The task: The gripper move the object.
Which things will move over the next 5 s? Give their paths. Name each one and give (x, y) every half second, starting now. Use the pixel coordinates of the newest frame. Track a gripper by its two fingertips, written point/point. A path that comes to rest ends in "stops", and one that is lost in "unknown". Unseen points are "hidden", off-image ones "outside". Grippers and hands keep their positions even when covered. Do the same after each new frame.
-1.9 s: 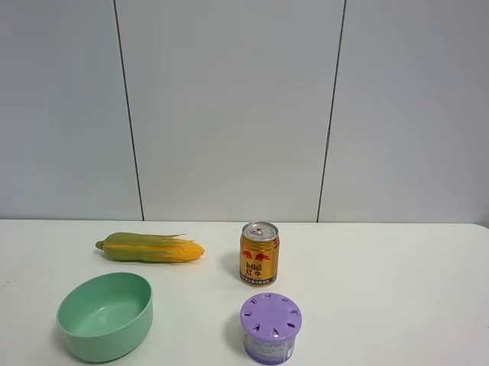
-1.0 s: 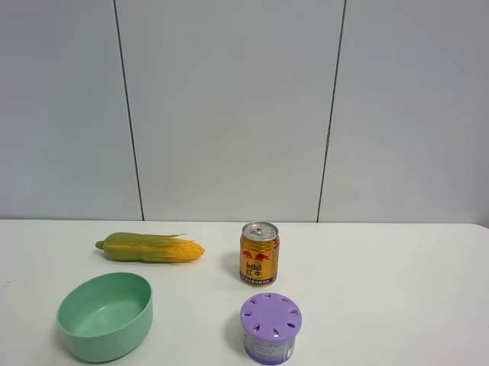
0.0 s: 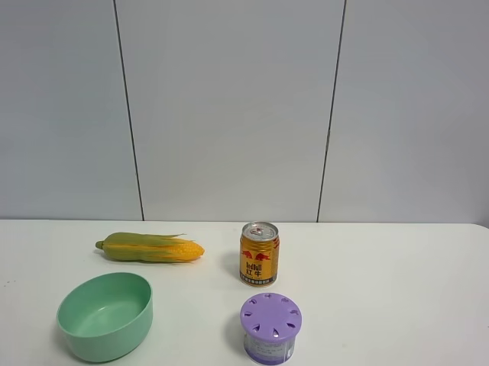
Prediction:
green bowl: (105, 317) (105, 317) (105, 317) (105, 317) (105, 317) (105, 317) (105, 317) (105, 317) (105, 317) (99, 320) (92, 319)
black robot gripper: outside outside (56, 252)/(0, 235) (77, 263)/(17, 244) (102, 277)/(42, 256) (108, 297)/(52, 272) (103, 310)/(52, 282) (102, 325)/(52, 295) (97, 327)/(55, 302) (78, 321)/(66, 313) (70, 319)/(65, 314)

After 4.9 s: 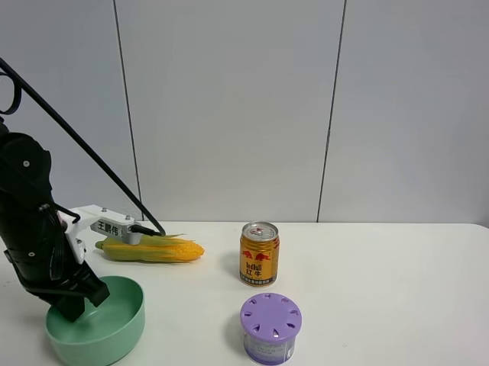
green bowl: (95, 322) (80, 305) (137, 272) (196, 239) (290, 220) (354, 247) (357, 273) (359, 294) (360, 306) (362, 319) (363, 325)
black robot gripper: (73, 322)/(67, 317) (58, 302)/(53, 298) (115, 268)/(110, 264) (172, 235)/(168, 230) (259, 213)/(255, 208) (318, 237)/(315, 232) (324, 262)/(321, 257) (329, 281)/(326, 275) (332, 292)/(328, 286) (334, 303)/(331, 297) (353, 316)/(320, 277)

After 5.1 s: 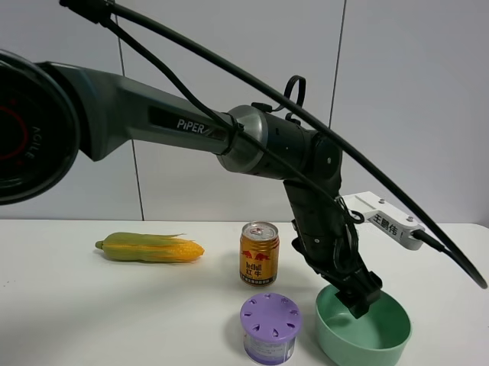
black robot gripper: (357, 318)/(318, 274) (352, 312)/(306, 262) (300, 212)/(254, 179) (210, 155)/(165, 136) (123, 133)/(71, 120) (43, 152)/(2, 141) outside outside outside outside outside

